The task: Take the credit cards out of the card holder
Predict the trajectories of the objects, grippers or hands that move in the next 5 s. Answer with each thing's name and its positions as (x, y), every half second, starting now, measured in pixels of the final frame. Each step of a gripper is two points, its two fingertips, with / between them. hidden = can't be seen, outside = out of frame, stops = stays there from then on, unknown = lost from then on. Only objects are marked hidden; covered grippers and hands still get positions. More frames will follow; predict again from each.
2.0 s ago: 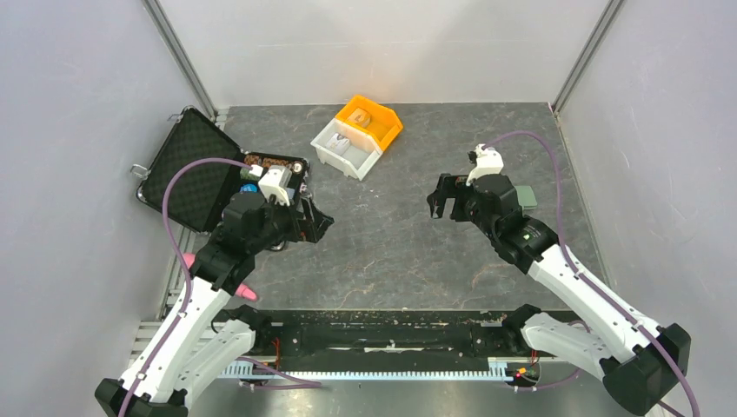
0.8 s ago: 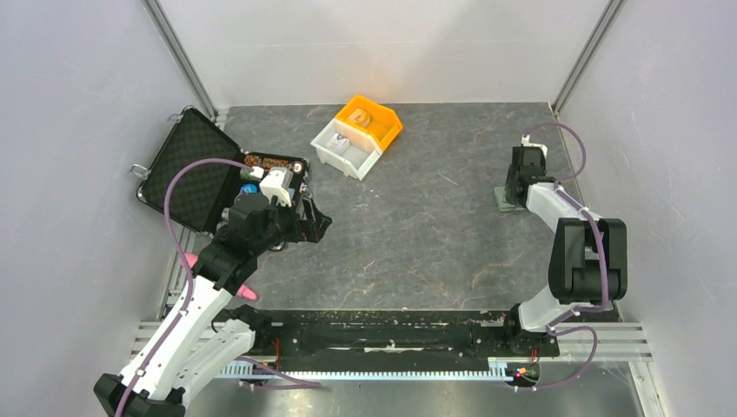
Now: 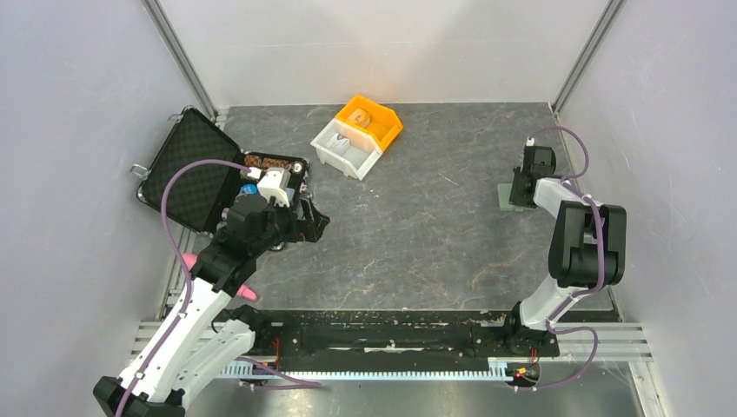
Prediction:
green card holder: (515, 197) (517, 196) (517, 197) (513, 195) (482, 192) (429, 212) (414, 238) (404, 258) (406, 258) (408, 256) (411, 236)
robot's left gripper: (298, 214)/(327, 217) (296, 214)/(326, 216) (296, 214)/(325, 216) (296, 214)/(325, 216) (296, 214)/(326, 217) (293, 218)/(323, 220) (308, 231)/(336, 230) (343, 255)/(366, 253) (377, 256)/(391, 256) (390, 263)/(397, 263) (383, 264)/(398, 264)
robot's right gripper: (518, 202)/(523, 203) (515, 201)/(515, 201) (520, 183)/(551, 191) (513, 188)/(534, 193) (487, 186)/(501, 187) (430, 204)/(441, 199) (402, 245)/(412, 235) (412, 254)/(425, 248) (421, 261)/(430, 261) (415, 259)/(421, 260) (417, 241)/(417, 241)

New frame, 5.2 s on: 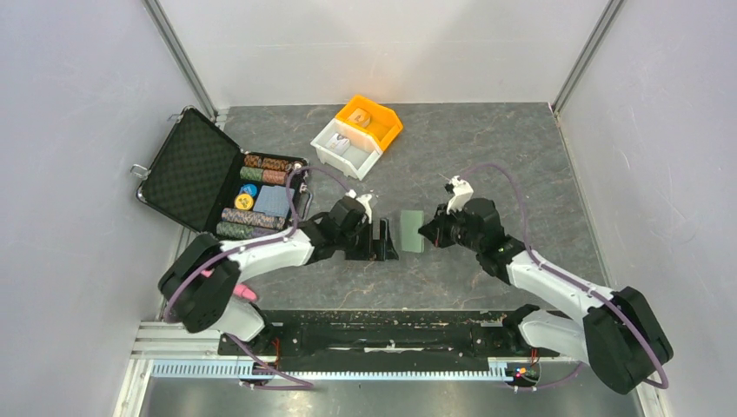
green card holder: (412, 230) (436, 225) hidden (416, 260) (414, 260) (409, 265) (400, 275) (399, 275) stops
robot's left gripper: (373, 256)/(397, 257) (320, 221)/(353, 219) (276, 212)/(310, 205) (284, 213)/(318, 207) (316, 227)/(347, 226) (338, 242)/(366, 242) (346, 257)/(370, 257) (341, 264)/(366, 262) (354, 270)/(372, 265) (365, 281)/(378, 278) (379, 273)/(396, 273)
robot's right gripper: (420, 229)/(420, 229) (439, 223)/(439, 223) (408, 260)/(411, 257) (402, 261)/(408, 255) (422, 257)/(432, 250) (414, 263)/(421, 259) (411, 277)/(416, 275) (414, 283)/(420, 281) (414, 283)/(419, 282) (404, 296)/(406, 296) (407, 286)/(412, 285)

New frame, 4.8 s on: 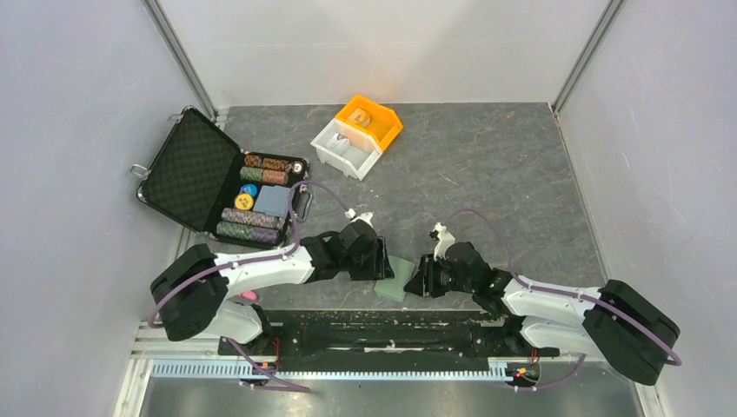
robot's left gripper: (377, 275)/(393, 275) (383, 273)/(399, 275) (385, 273)/(394, 274) (391, 276)/(391, 276) (382, 270)/(394, 272) (385, 267)/(399, 270) (391, 272)/(392, 272) stops
robot's right gripper: (404, 288)/(410, 287) (409, 284)/(414, 283) (409, 282)/(414, 281) (411, 272)/(415, 271) (411, 272)/(415, 271) (412, 274)/(417, 273) (410, 274)/(417, 273) (408, 273)/(413, 273) (414, 270)/(414, 270) (415, 267)/(420, 267) (406, 264)/(417, 264)

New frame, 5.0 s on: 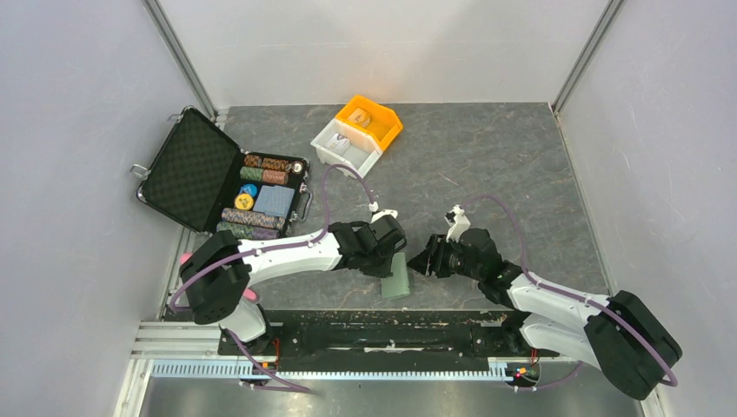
robot's left gripper: (388, 273)/(388, 273) (387, 275)/(387, 275) (391, 273)/(391, 273) (394, 271)/(394, 271) (385, 269)/(385, 269) (380, 270)/(380, 270) (381, 270)/(381, 270) (374, 274)/(374, 274) (371, 276)/(371, 276) stops
robot's right gripper: (407, 264)/(418, 263) (403, 267)/(414, 266) (402, 267)/(413, 266) (402, 265)/(414, 265) (410, 267)/(410, 267) (409, 253)/(428, 249) (398, 271)/(424, 260) (388, 277)/(416, 263) (385, 284)/(414, 268) stops

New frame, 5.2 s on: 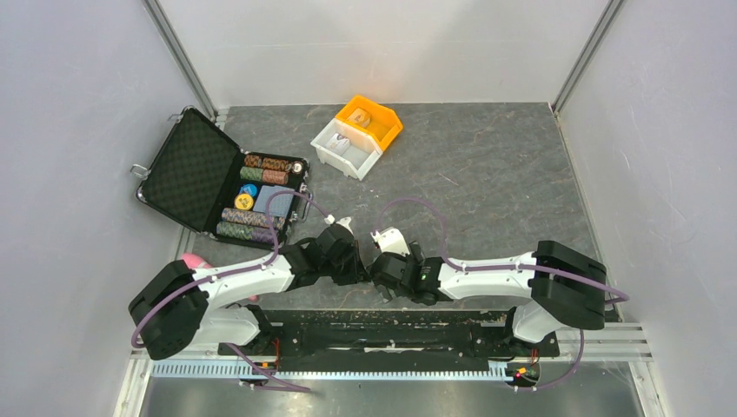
green card holder: (393, 275) (393, 273) (394, 268) (398, 260) (399, 255) (398, 253) (399, 252) (399, 254) (397, 259) stops
robot's left gripper: (369, 278)/(369, 278) (369, 279)/(369, 279) (367, 280)/(367, 280) (364, 275)/(364, 275) (360, 260)/(360, 260) (363, 261)/(363, 261) (362, 260)/(362, 260) (364, 245)/(371, 244) (383, 252)/(387, 252) (404, 252)/(407, 251) (407, 253)/(410, 252)
robot's right gripper: (386, 285)/(414, 270) (389, 276)/(413, 263) (405, 263)/(424, 255) (427, 262)/(436, 259) (426, 263)/(431, 262) (422, 254)/(427, 254) (425, 255)/(429, 254) (422, 259)/(422, 259) (421, 266)/(421, 266) (422, 268)/(426, 268) (422, 258)/(427, 257)

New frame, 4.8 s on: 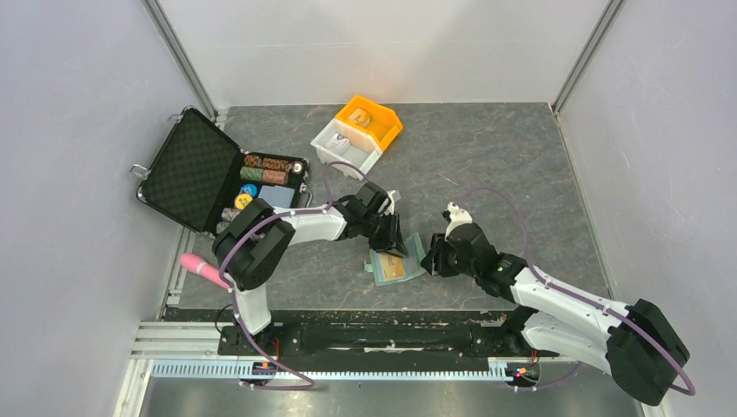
robot's left gripper: (404, 255)/(407, 255) (408, 253)/(411, 253) (400, 243)/(404, 242) (376, 265)/(380, 265) stops
robot's right gripper: (422, 263)/(431, 262) (413, 257)/(416, 256) (412, 268)/(414, 268) (413, 272)/(417, 271) (409, 266)/(412, 265) stops

